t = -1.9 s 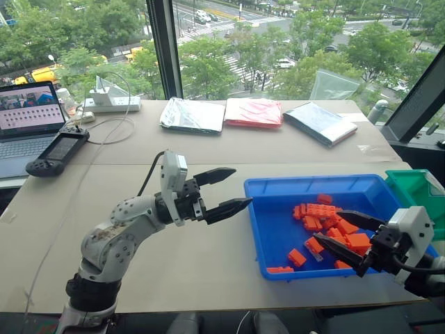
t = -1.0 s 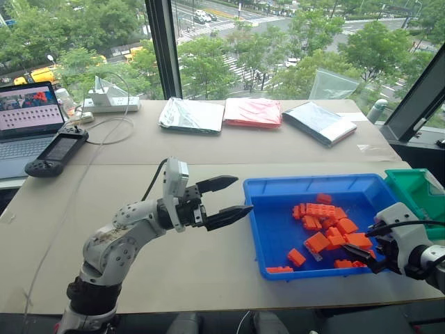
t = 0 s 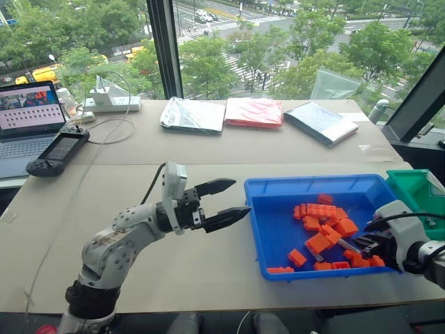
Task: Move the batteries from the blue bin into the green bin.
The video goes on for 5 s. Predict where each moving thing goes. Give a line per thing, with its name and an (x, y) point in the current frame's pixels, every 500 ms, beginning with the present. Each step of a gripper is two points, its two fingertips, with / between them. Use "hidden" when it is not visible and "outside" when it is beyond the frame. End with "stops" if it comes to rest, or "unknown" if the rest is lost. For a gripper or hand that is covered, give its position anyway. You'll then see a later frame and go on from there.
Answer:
grey battery: (348, 246) (348, 246) (348, 246) (350, 248) (355, 250) (407, 195) (427, 190) hidden hidden hidden hidden
left gripper: (236, 181)/(251, 208) (236, 182)/(251, 209) (236, 180)/(252, 206) (237, 180)/(254, 205) (236, 178)/(254, 203) (238, 176)/(256, 200) (238, 176)/(256, 200) (238, 176)/(257, 200) (238, 177)/(256, 200) stops
right gripper: (362, 242)/(351, 240) (379, 219)/(369, 225) (350, 235)/(337, 242) (349, 239)/(340, 245) (351, 243)/(344, 246) (398, 185)/(395, 199) (425, 173)/(420, 184) (386, 167)/(367, 183) (330, 185)/(310, 205) (324, 192)/(309, 210) (318, 200)/(308, 214)

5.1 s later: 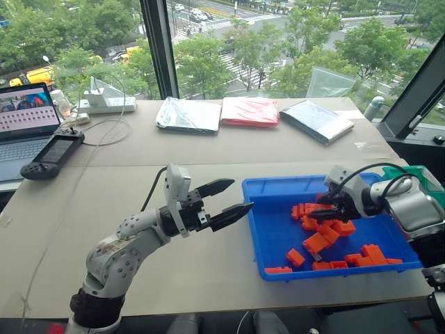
grey battery: hidden (323, 219) (324, 217) (324, 215) (324, 212) (318, 210) (327, 212) (371, 197) (414, 182) hidden hidden
long orange studded brick: (321, 210) (319, 209) (336, 208) (357, 212) (374, 216) (374, 216) (374, 216) (374, 216) (374, 216) (374, 216) hidden
left gripper: (234, 180)/(254, 203) (237, 180)/(256, 204) (238, 179)/(257, 203) (239, 180)/(258, 203) (239, 180)/(259, 203) (240, 180)/(259, 202) (239, 182)/(259, 205) (241, 182)/(260, 205) (242, 182)/(261, 206) stops
right gripper: (316, 201)/(308, 215) (319, 201)/(311, 213) (320, 195)/(311, 208) (322, 193)/(311, 208) (321, 194)/(307, 212) (320, 202)/(309, 214) (318, 204)/(309, 207) (362, 189)/(356, 195) (406, 175)/(403, 184) (382, 165)/(360, 180) (315, 221)/(314, 256)

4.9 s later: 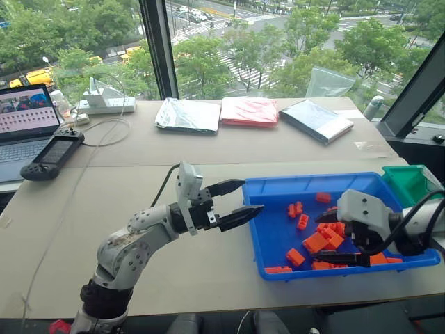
grey battery: (314, 253) (314, 253) (314, 253) (307, 253) (306, 253) (306, 253) (306, 253) (308, 249) (318, 227) (378, 150) (430, 184)
square orange brick: (316, 243) (316, 243) (316, 243) (317, 228) (348, 200) hidden (362, 200) stops
right gripper: (315, 220)/(311, 255) (313, 225)/(325, 259) (313, 230)/(326, 256) (318, 217)/(323, 237) (358, 192)/(349, 206) (329, 214)/(318, 242) (317, 230)/(308, 259) (314, 237)/(308, 254) (321, 225)/(319, 233) (374, 157)/(377, 170) (424, 168)/(438, 189)

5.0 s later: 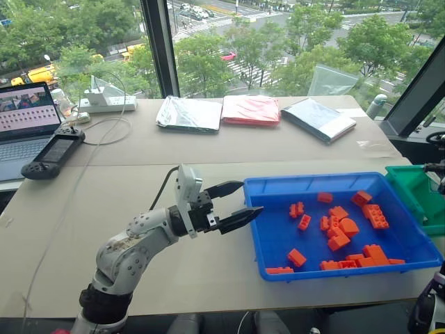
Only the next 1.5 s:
right gripper: (424, 168)/(438, 189) (419, 150)/(421, 168) (343, 188)/(333, 214) (313, 202)/(300, 232)

